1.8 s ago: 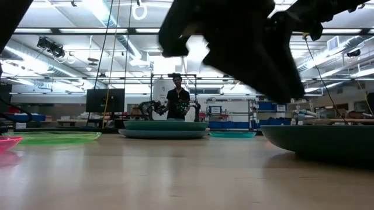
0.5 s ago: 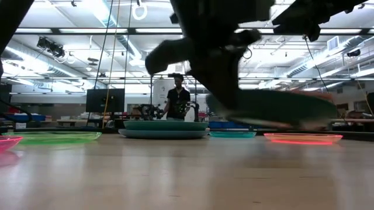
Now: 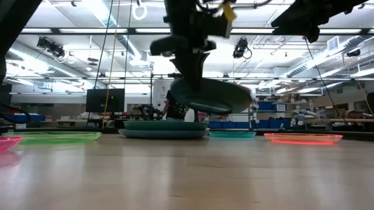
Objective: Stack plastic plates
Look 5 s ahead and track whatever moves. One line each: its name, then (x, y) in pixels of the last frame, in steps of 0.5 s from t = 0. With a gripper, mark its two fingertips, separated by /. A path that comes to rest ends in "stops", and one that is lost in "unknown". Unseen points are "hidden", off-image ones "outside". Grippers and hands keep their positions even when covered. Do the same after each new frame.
dark green plate: (211, 96) (193, 103) (174, 112) hidden hidden hidden hidden hidden hidden hidden hidden
robot's left gripper: (198, 91)/(198, 91) (189, 98)/(189, 98) (171, 113)/(170, 114) (169, 115)/(169, 118) (180, 91)/(179, 90) (161, 85)/(161, 82) (112, 81)/(118, 74) (34, 86)/(39, 76) outside outside outside
robot's right gripper: (272, 26)/(273, 34) (272, 29)/(273, 36) (272, 28)/(273, 36) (271, 25)/(271, 33) (270, 26)/(270, 33) (260, 9)/(260, 15) (253, 9)/(254, 14) (243, 15)/(243, 21) (238, 25)/(238, 31) stops

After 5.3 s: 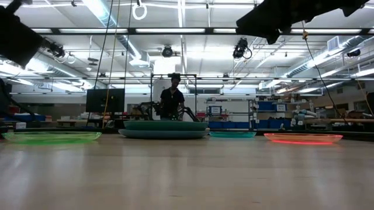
translucent pink plate: hidden (16, 95) (131, 54) (173, 73) (177, 96) (166, 115) hidden hidden hidden hidden hidden
robot's left gripper: outside outside (112, 36)/(112, 36) (167, 67)/(166, 67) (162, 99)/(162, 99) (162, 112)/(161, 112) (161, 119)/(159, 122) (141, 94)/(143, 97) (130, 100)/(134, 105) (99, 124)/(101, 132) (90, 132)/(95, 140)
robot's right gripper: (238, 24)/(237, 31) (239, 23)/(237, 31) (252, 36)/(249, 44) (255, 31)/(253, 37) (251, 38)/(253, 40) (246, 36)/(248, 38) (246, 38)/(248, 40) (245, 33)/(247, 36) stops

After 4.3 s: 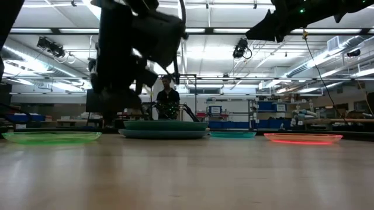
translucent lime green plate: (52, 138) (51, 138) (51, 138) (63, 131) (105, 109) (144, 103) (159, 118) (161, 121) (161, 121) (161, 121) hidden
robot's left gripper: (105, 117)/(108, 124) (95, 126)/(99, 134) (88, 134)/(92, 143) (86, 138)/(86, 139) (100, 110)/(100, 110) (140, 105)/(140, 105) (159, 117)/(159, 117) (165, 117)/(164, 120) (161, 113)/(158, 118) (155, 109)/(154, 112) (160, 125)/(160, 128)
robot's right gripper: (245, 34)/(246, 37) (245, 31)/(246, 35) (245, 31)/(246, 35) (245, 31)/(246, 35) (245, 31)/(246, 35) (248, 39)/(248, 43) (255, 49)/(255, 54) (263, 58)/(263, 63) (265, 56)/(265, 61) (264, 55)/(265, 60) (263, 53)/(264, 58)

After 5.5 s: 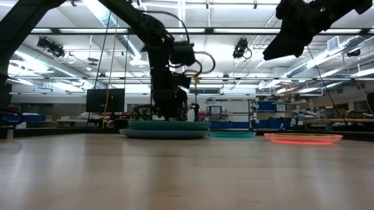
translucent orange plate: (303, 138) (303, 138) (303, 138) (303, 138) (303, 138) (303, 138) (303, 138) (302, 137) (295, 132) (288, 126) (259, 115)
robot's left gripper: (167, 118)/(167, 121) (209, 103)/(210, 107) (226, 111)/(228, 115) (245, 110)/(247, 115) (232, 118)/(231, 125) (211, 117)/(210, 125) (184, 111)/(183, 118) (150, 100)/(151, 105) (143, 94)/(145, 100) (144, 94)/(146, 99) (146, 92)/(147, 97)
robot's right gripper: (264, 54)/(264, 59) (263, 70)/(265, 72) (265, 70)/(267, 73) (265, 71)/(266, 73) (277, 102)/(280, 103) (276, 113)/(278, 111) (268, 118)/(268, 114) (289, 133)/(286, 126) (319, 149)/(315, 141) (314, 144)/(314, 144) (266, 108)/(266, 108)

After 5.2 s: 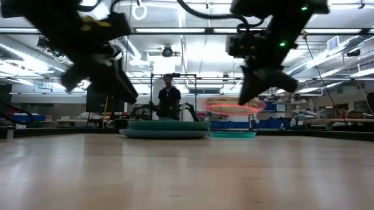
translucent orange plate: (234, 106) (196, 94) (184, 92) (168, 106) (168, 111) (173, 118) hidden hidden hidden hidden hidden
translucent teal plate: (233, 134) (233, 134) (233, 134) (233, 134) (233, 134) (233, 134) (233, 134) (233, 134) (233, 134) (230, 129) (223, 119)
robot's left gripper: (139, 95)/(138, 101) (122, 96)/(120, 100) (119, 85)/(119, 86) (124, 66)/(124, 62) (123, 66)/(125, 60) (123, 67)/(125, 59) (124, 67)/(126, 61) stops
robot's right gripper: (241, 104)/(241, 104) (206, 94)/(206, 94) (192, 89)/(192, 89) (179, 106)/(179, 106) (180, 110)/(179, 109) (188, 115)/(186, 110) (203, 119)/(200, 114) (219, 127)/(217, 124) (220, 130)/(220, 127) (228, 139)/(229, 136) (235, 135)/(235, 135)

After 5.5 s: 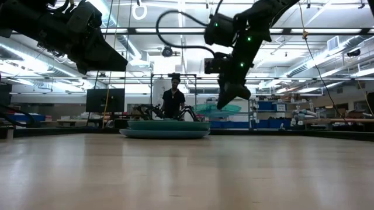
translucent teal plate: (217, 110) (183, 111) (172, 120) hidden hidden hidden hidden hidden hidden hidden hidden
robot's left gripper: (126, 68)/(128, 63) (129, 61)/(130, 56) (128, 64)/(130, 59) (128, 65)/(130, 60) (128, 65)/(130, 60) (128, 65)/(129, 60) (120, 56)/(121, 51) (114, 60)/(115, 56) (104, 51)/(104, 45) (98, 69)/(98, 67) (97, 70)/(98, 67)
robot's right gripper: (218, 108)/(218, 108) (190, 109)/(190, 109) (177, 120)/(177, 120) (177, 113)/(176, 109) (173, 107)/(173, 104) (189, 112)/(190, 110) (204, 94)/(205, 93) (232, 71)/(233, 73) (261, 51)/(261, 56) (274, 51)/(274, 57) (276, 62)/(276, 66)

